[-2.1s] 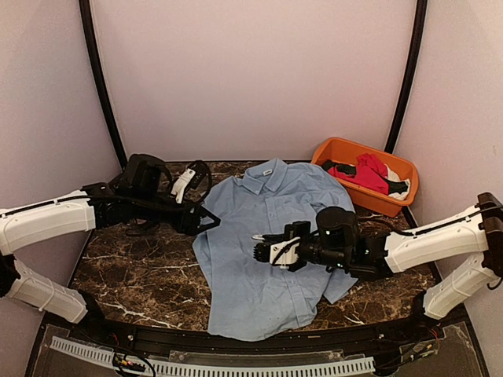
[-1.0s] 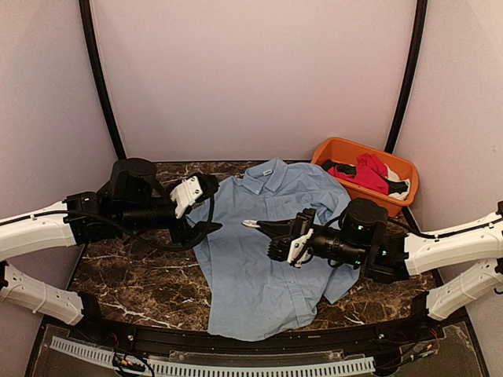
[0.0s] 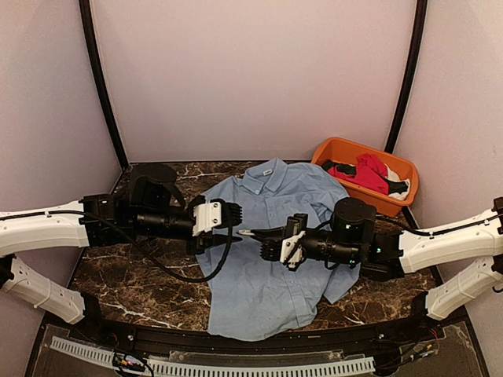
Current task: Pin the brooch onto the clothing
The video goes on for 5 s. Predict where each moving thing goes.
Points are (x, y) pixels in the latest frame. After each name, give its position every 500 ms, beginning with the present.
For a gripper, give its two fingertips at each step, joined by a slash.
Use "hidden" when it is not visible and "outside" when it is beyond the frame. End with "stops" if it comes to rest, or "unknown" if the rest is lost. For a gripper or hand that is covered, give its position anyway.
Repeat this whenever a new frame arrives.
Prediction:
round brooch: (246, 232) (246, 232) (247, 231) (246, 230) (246, 230) (247, 230) (247, 227) (261, 192) (266, 185) (266, 183) (267, 175)
robot's left gripper: (240, 222)/(241, 239) (242, 228)/(242, 237) (241, 230)/(242, 234) (240, 229)/(240, 233) (241, 229)/(241, 232) (240, 229)/(240, 232) (239, 216)/(241, 238) (210, 175)/(227, 203) (227, 195)/(236, 213) (230, 201)/(235, 216) (231, 200)/(235, 214)
robot's right gripper: (252, 235)/(252, 233) (252, 234)/(252, 232) (251, 233)/(251, 231) (249, 233)/(250, 229) (245, 234)/(246, 227) (248, 235)/(248, 229) (249, 233)/(249, 231) (268, 185)/(269, 184) (269, 196)/(269, 197) (269, 188)/(269, 189) (271, 174)/(271, 175)

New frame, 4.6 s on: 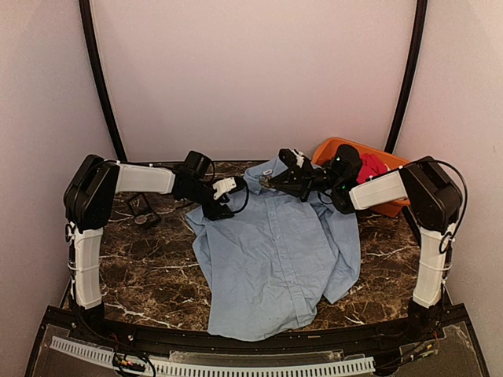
round brooch: (266, 181) (268, 172) (269, 171) (274, 172) (273, 184) (255, 193) (245, 187) (246, 194) stops
light blue shirt: (272, 247) (272, 247) (272, 247) (271, 249) (269, 254) stops
robot's left gripper: (228, 202)/(232, 216) (233, 201)/(236, 215) (240, 213)/(241, 219) (239, 213)/(240, 213) (242, 192)/(242, 193) (239, 192)/(239, 192) stops
robot's right gripper: (269, 183)/(269, 184) (272, 173)/(271, 174) (272, 175)/(271, 176) (282, 170)/(282, 171) (277, 187)/(277, 188) (258, 193)/(258, 194) (246, 188)/(246, 189) (251, 199)/(251, 201) (249, 194)/(249, 195) (248, 198)/(248, 199) (251, 195)/(251, 196)

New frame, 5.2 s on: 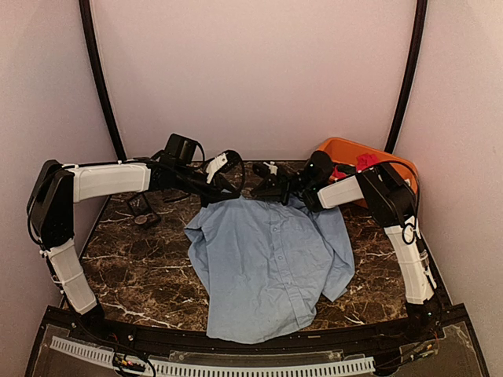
round brooch: (248, 192) (246, 195) (245, 198) (245, 198) (245, 197) (243, 189) (239, 176) (244, 178) (247, 179) (247, 184) (251, 180)
light blue shirt: (268, 258) (268, 258) (268, 258) (268, 258) (268, 258) (265, 256) (262, 254) (259, 252) stops
robot's left gripper: (239, 195)/(239, 196) (239, 195)/(239, 196) (238, 195)/(239, 195) (238, 195)/(239, 195) (238, 195)/(238, 196) (237, 189)/(238, 189) (238, 176)/(238, 176) (237, 173)/(237, 173) stops
robot's right gripper: (252, 194)/(252, 195) (251, 199)/(251, 200) (249, 199)/(249, 200) (248, 197)/(248, 198) (249, 198)/(249, 199) (249, 190)/(249, 191) (243, 179)/(243, 180) (249, 179)/(249, 180) (251, 181)/(250, 182) (250, 185)/(249, 186) (258, 179)/(257, 180)

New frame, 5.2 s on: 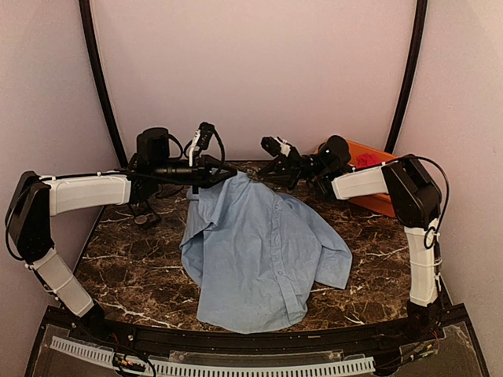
round brooch: (254, 176) (253, 181) (253, 172) (249, 170) (248, 170) (249, 174) (250, 180) (258, 200) (260, 208) (258, 210) (257, 211)
light blue shirt: (256, 249) (256, 249) (256, 249) (257, 249) (257, 249) (260, 248) (262, 247) (262, 251) (261, 255) (259, 259) (259, 261)
robot's left gripper: (236, 172)/(236, 172) (236, 173)/(236, 174) (236, 173)/(236, 173) (236, 175)/(236, 176) (233, 172)/(236, 179) (229, 165)/(234, 171) (217, 155)/(224, 165) (216, 183)/(221, 202) (241, 208)/(241, 221) (243, 200)/(244, 214) (246, 202)/(246, 215)
robot's right gripper: (258, 176)/(258, 177) (258, 181)/(258, 182) (257, 172)/(256, 172) (254, 172)/(254, 173) (254, 172)/(253, 173) (267, 170)/(266, 170) (253, 184)/(253, 183) (264, 209)/(264, 207) (261, 205)/(261, 203) (260, 206)/(261, 205) (260, 212)/(261, 211)

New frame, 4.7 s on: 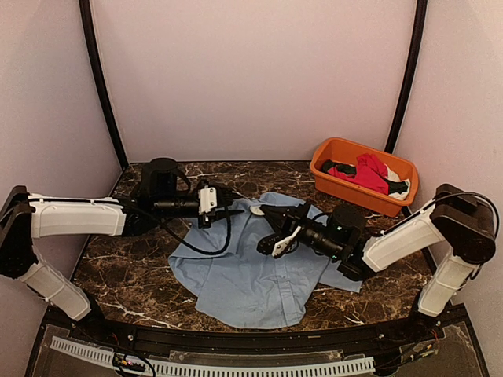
round brooch: (257, 210) (257, 212) (256, 214) (257, 215) (255, 218) (256, 219) (256, 220) (256, 223) (255, 223) (257, 220) (258, 219)
robot's left gripper: (242, 198)/(243, 212) (250, 206)/(250, 219) (251, 206)/(252, 218) (254, 210)/(254, 217) (255, 213)/(255, 224) (256, 215)/(255, 223) (256, 217)/(256, 224) (255, 222)/(255, 227) (254, 225)/(253, 229) (256, 218)/(256, 222) (256, 217)/(256, 220)
robot's right gripper: (261, 209)/(261, 208) (260, 214)/(260, 212) (260, 214)/(260, 213) (261, 215)/(261, 213) (260, 218)/(260, 217) (260, 218)/(260, 217) (260, 219)/(261, 218) (260, 222)/(260, 221) (259, 224)/(259, 222) (262, 217)/(262, 216) (262, 217)/(262, 215)

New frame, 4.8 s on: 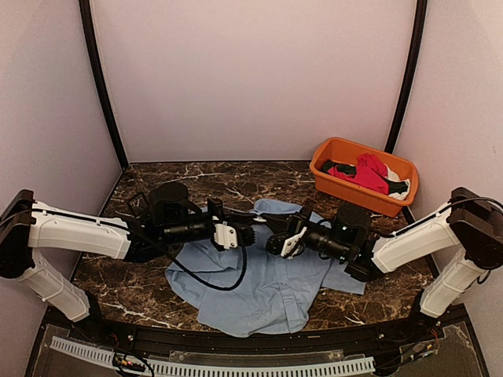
robot's left gripper: (257, 217)/(257, 220) (256, 217)/(256, 220) (251, 209)/(253, 219) (250, 204)/(253, 220) (242, 198)/(244, 204) (255, 180)/(255, 181) (254, 207)/(254, 207) (251, 223)/(253, 221) (252, 215)/(254, 211) (254, 208)/(255, 204) (252, 213)/(254, 209)

